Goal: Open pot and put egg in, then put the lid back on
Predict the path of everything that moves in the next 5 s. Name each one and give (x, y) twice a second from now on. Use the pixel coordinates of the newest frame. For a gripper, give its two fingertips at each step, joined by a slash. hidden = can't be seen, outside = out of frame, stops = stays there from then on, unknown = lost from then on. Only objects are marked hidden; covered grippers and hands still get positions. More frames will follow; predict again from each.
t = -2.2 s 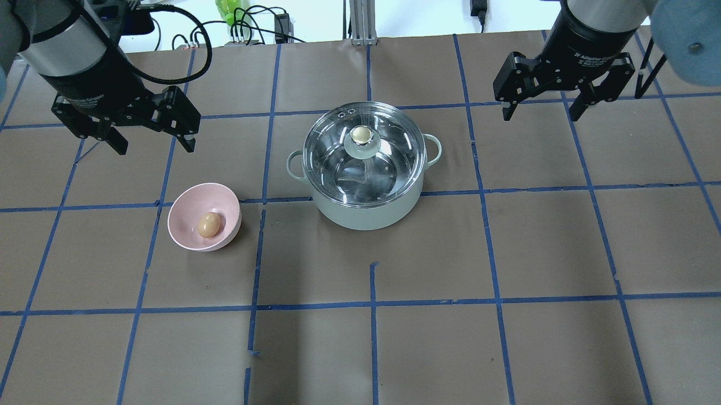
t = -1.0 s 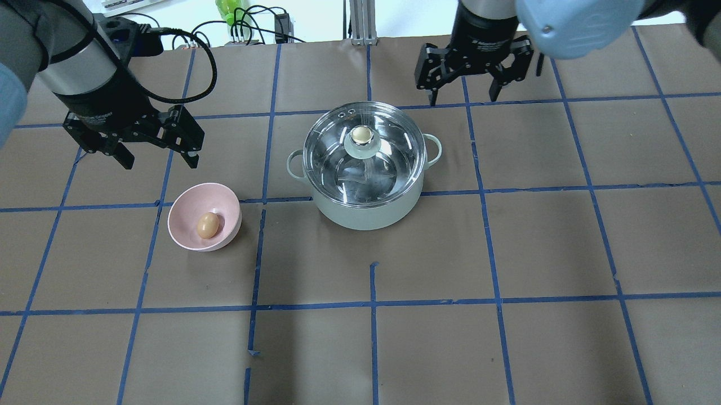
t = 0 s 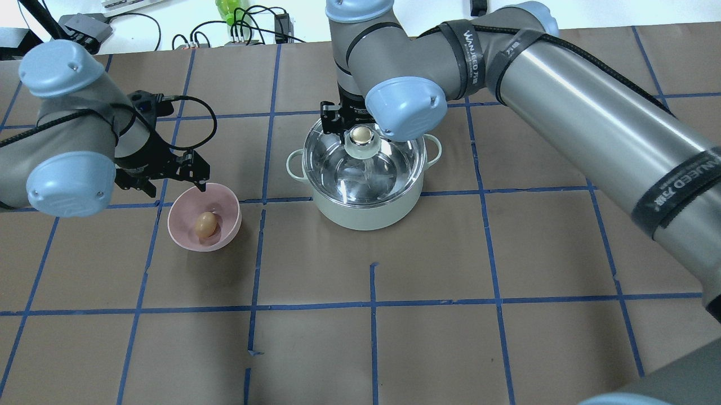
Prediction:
glass pot lid: (364, 154) (364, 154) (364, 154) (364, 154) (364, 153) (377, 139) (434, 120) (513, 118) (536, 128) stops
robot's left gripper: (157, 193)/(203, 187) (167, 212)/(210, 205) (174, 219)/(215, 212) (182, 219)/(222, 212) (185, 221)/(225, 213) (187, 224)/(226, 215) (190, 229)/(229, 219) (193, 232)/(231, 222) (194, 232)/(231, 223) (203, 232)/(228, 226) (207, 232)/(226, 227)
robot's right gripper: (348, 142)/(393, 140) (347, 139)/(389, 137) (346, 145)/(387, 143) (349, 146)/(382, 145) (354, 146)/(378, 144) (358, 133)/(383, 131) (423, 104)/(452, 103) (507, 102)/(540, 100) (532, 116)/(565, 115) stops

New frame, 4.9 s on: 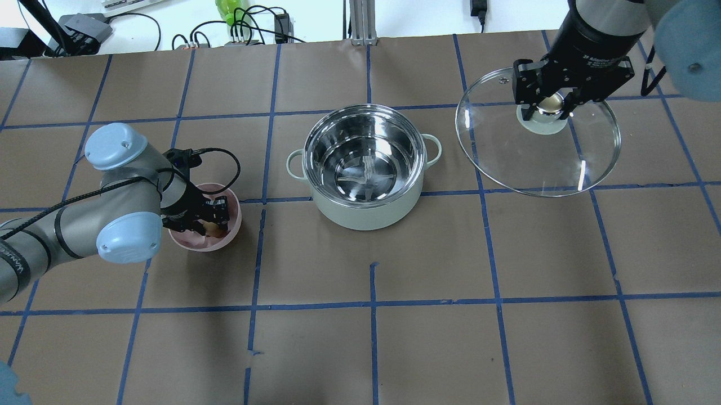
glass pot lid: (539, 130) (539, 130) (538, 130) (536, 130) (535, 131) (533, 132) (532, 132) (532, 130) (502, 118) (438, 117) (387, 133)
brown egg: (212, 227) (205, 212) (209, 176) (238, 143) (294, 139) (326, 146) (332, 160) (331, 165) stops
robot's left gripper: (207, 232)/(226, 227) (202, 220)/(221, 215) (201, 182)/(221, 176) (230, 146)/(251, 140) (293, 144)/(314, 137) (320, 153)/(340, 145) (324, 161)/(346, 153) (306, 145)/(346, 131) (231, 125)/(277, 111) (125, 143)/(185, 134) (129, 145)/(190, 135)
robot's right gripper: (531, 117)/(564, 117) (531, 117)/(564, 117) (530, 117)/(564, 117) (529, 117)/(562, 117) (528, 117)/(561, 116) (526, 117)/(559, 117) (525, 118)/(558, 117) (525, 118)/(558, 117) (508, 99)/(541, 99) (429, 99)/(458, 99) (371, 129)/(398, 128)

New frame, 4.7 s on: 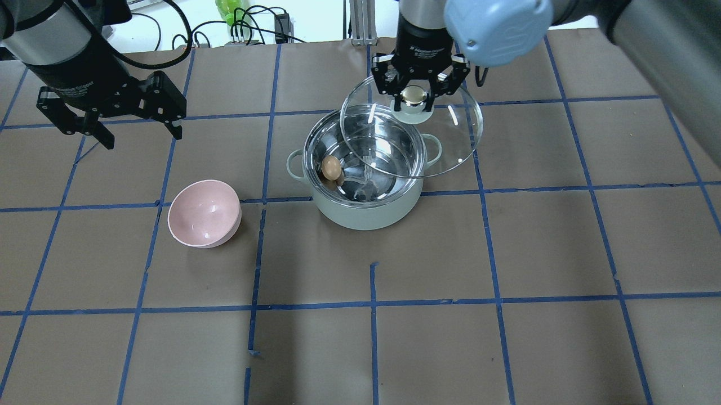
glass pot lid: (411, 123) (374, 139) (366, 144) (362, 147) (363, 150) stops
robot's left gripper: (116, 144)/(178, 135) (134, 145)/(195, 136) (124, 144)/(187, 138) (123, 146)/(186, 140) stops
robot's right gripper: (402, 109)/(431, 110) (363, 132)/(389, 132) (355, 133)/(380, 133) (352, 138)/(377, 138) (352, 141)/(377, 140) (353, 143)/(378, 142) (354, 145)/(379, 144) (354, 147)/(379, 145) (354, 147)/(379, 146) (354, 148)/(380, 146) (363, 133)/(412, 131)

